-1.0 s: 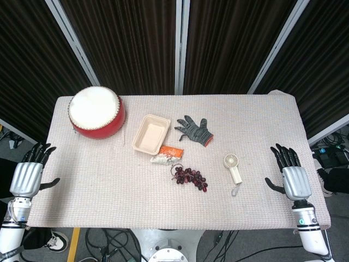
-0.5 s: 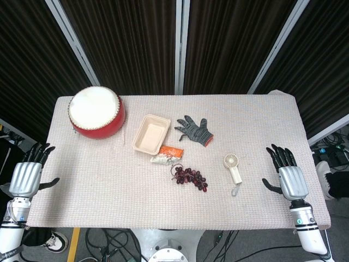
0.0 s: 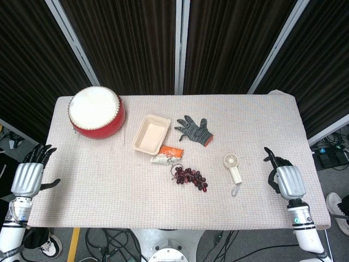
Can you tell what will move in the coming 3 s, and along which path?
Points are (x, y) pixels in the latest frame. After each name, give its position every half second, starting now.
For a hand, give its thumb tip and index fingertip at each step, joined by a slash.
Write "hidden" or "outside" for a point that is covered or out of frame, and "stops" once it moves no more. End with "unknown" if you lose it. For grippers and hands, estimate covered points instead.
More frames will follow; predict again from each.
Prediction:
right robot hand: (273, 171)/(265, 147) (262, 171)/(254, 154) (249, 180)/(239, 165) (244, 183)/(234, 168) (243, 184)/(234, 169) (247, 180)/(240, 163) (262, 162)/(256, 144)

